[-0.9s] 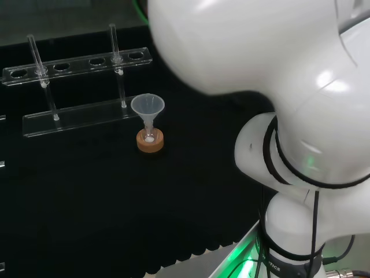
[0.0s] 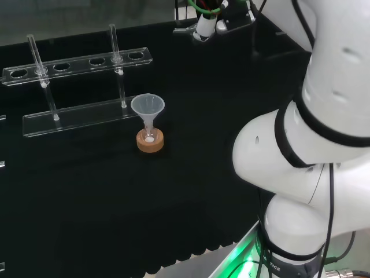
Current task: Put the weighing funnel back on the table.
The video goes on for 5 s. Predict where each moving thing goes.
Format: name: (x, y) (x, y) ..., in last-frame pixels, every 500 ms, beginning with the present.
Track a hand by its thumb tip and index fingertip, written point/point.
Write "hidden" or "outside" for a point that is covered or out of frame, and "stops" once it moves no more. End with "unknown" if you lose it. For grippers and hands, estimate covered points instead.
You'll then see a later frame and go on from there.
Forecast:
glass weighing funnel: (190, 30) (195, 38) (196, 57) (194, 74) (192, 83) (191, 92) (189, 95) (187, 96) (188, 99) stops
robot hand: (198, 38)/(197, 28) (203, 43)/(200, 35) (204, 61)/(202, 53) (200, 76)/(199, 68) (199, 87)/(197, 78) (198, 96)/(196, 87) (194, 98)/(193, 90) (192, 99)/(191, 92) (194, 100)/(192, 93) (192, 100)/(186, 91) (190, 93)/(184, 79)

